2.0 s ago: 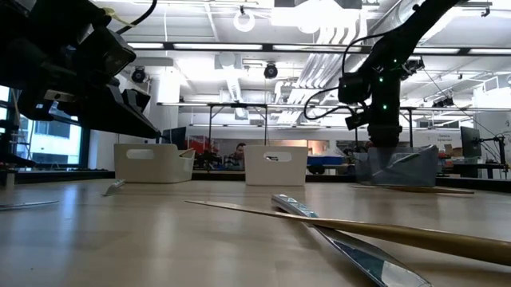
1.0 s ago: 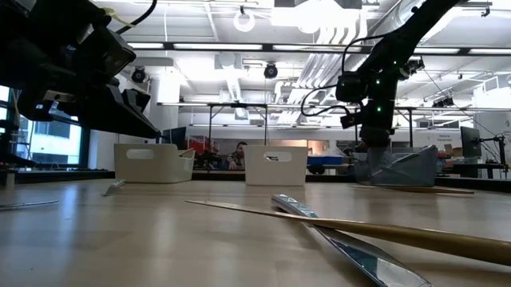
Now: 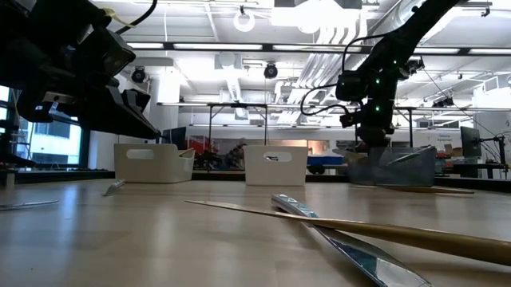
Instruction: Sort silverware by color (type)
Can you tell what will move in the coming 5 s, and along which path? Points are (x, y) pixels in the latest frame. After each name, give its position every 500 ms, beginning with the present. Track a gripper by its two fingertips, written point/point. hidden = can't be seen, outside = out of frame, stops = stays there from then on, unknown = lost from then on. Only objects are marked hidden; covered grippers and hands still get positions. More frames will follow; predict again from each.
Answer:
robot's right gripper: (372, 166)/(372, 166) (366, 153)/(366, 153) (363, 118)/(363, 118) (368, 124)/(369, 124) (360, 154)/(365, 152) (367, 163)/(371, 160) (368, 172)/(370, 169) (368, 168)/(368, 167) (366, 155)/(366, 155) (370, 158)/(372, 157) (370, 171)/(374, 168)

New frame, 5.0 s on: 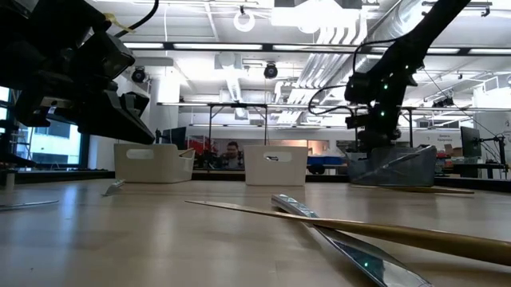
gray metal knife: (364, 166) (364, 165) (360, 163) (361, 167) (361, 167) (361, 167) (361, 166) (361, 159) (360, 145) (357, 131) (366, 122)
robot's right gripper: (370, 171)/(374, 168) (368, 173)/(369, 173) (358, 161)/(358, 161) (355, 149)/(355, 149) (370, 155)/(374, 154) (363, 169)/(367, 167) (364, 173)/(364, 173) (356, 162)/(356, 162) (353, 143)/(353, 143) (349, 115)/(349, 115) (367, 94)/(367, 94)

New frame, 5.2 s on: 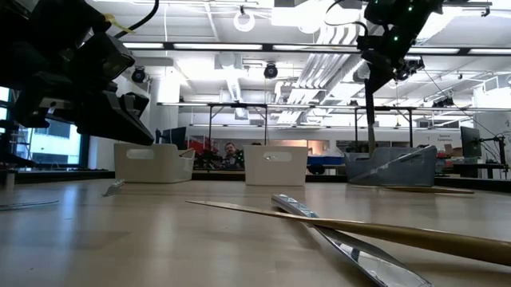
gray metal knife: (370, 119) (358, 139) (355, 144) (364, 148) (381, 157) (388, 163) stops
robot's right gripper: (367, 95)/(367, 95) (356, 120)/(356, 120) (347, 123)/(347, 123) (341, 118)/(345, 118) (350, 122)/(351, 122) (375, 133)/(378, 134) (373, 159)/(380, 157) (380, 174)/(384, 173) (380, 168)/(380, 168) (374, 136)/(374, 136) (362, 122)/(362, 122)

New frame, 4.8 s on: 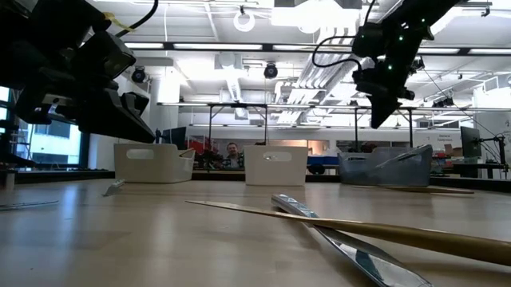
gold knife: (359, 228) (359, 228) (359, 228) (359, 228) (359, 228) (359, 228) (359, 228) (365, 227) (368, 227) (375, 227) (378, 223)
shiny silver knife: (343, 241) (343, 241) (343, 241) (343, 241) (343, 241) (343, 241) (343, 241) (349, 241) (352, 241) (358, 241) (370, 241)
robot's left gripper: (152, 139)/(152, 139) (155, 134)/(155, 134) (153, 131)/(153, 131) (149, 115)/(149, 115) (179, 109)/(172, 106) (240, 151)/(218, 151) (230, 169)/(203, 200) (236, 177)/(214, 208) (240, 181)/(220, 208) (242, 194)/(229, 212) (234, 210)/(233, 210)
robot's right gripper: (374, 128)/(374, 128) (323, 100)/(323, 100) (299, 69)/(299, 69) (307, 98)/(307, 98) (312, 97)/(312, 97) (312, 97)/(312, 97) (313, 102)/(313, 102) (312, 99)/(312, 99) (312, 99)/(312, 99) (312, 99)/(312, 99) (322, 96)/(322, 96)

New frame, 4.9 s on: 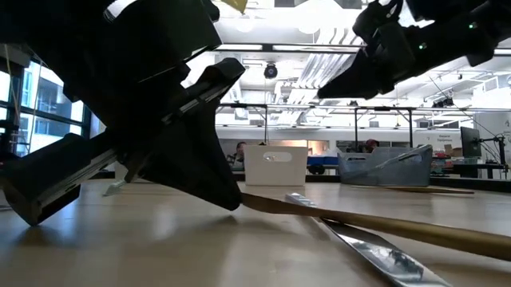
gold knife: (378, 224) (377, 216) (371, 210) (349, 204) (341, 202) (342, 200) (341, 201) (327, 201) (311, 199) (299, 198) (300, 197)
shiny silver knife: (366, 242) (386, 240) (397, 238) (366, 230) (351, 225) (350, 225) (349, 225) (341, 224) (336, 223) (336, 223) (330, 222)
robot's left gripper: (234, 209)/(233, 210) (233, 219)/(233, 219) (222, 226)/(222, 226) (199, 204)/(199, 204) (202, 201)/(202, 201) (199, 202)/(199, 202) (198, 114)/(187, 109) (267, 141)/(257, 141) (275, 192)/(266, 202) (266, 210)/(261, 216) (257, 216)/(256, 216)
robot's right gripper: (318, 95)/(318, 95) (347, 101)/(346, 103) (386, 86)/(380, 95) (405, 140)/(395, 144) (434, 209)/(419, 197) (446, 219)/(443, 218) (439, 219)/(438, 219) (415, 217)/(415, 217) (398, 214)/(398, 214) (393, 212)/(393, 212) (395, 212)/(392, 210)

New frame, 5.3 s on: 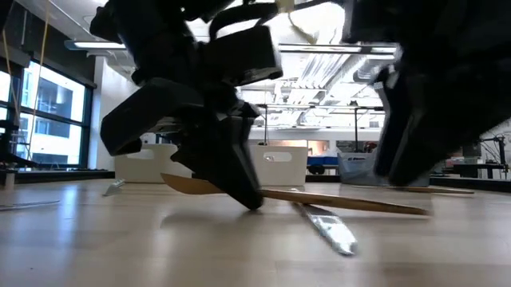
gold knife: (295, 197) (213, 147) (192, 105) (175, 89) (163, 113) (159, 128) (166, 140) (166, 150) (161, 165) hidden hidden
shiny silver knife: (322, 220) (232, 206) stops
robot's left gripper: (247, 217)/(247, 217) (199, 157)/(199, 157) (189, 75)/(189, 75) (174, 100)/(174, 100) (165, 117)/(165, 117) (161, 128)/(161, 128) (169, 143)/(169, 143) (166, 154)/(167, 154) (167, 146)/(170, 147) (179, 127)/(179, 127) (187, 107)/(187, 107)
robot's right gripper: (398, 184)/(386, 176) (393, 167)/(391, 166) (384, 121)/(384, 121) (376, 109)/(376, 109) (370, 111)/(370, 111) (370, 110)/(370, 110) (369, 110)/(369, 110) (369, 110)/(369, 110) (369, 110)/(369, 110) (363, 112)/(363, 112) (346, 119)/(346, 119)

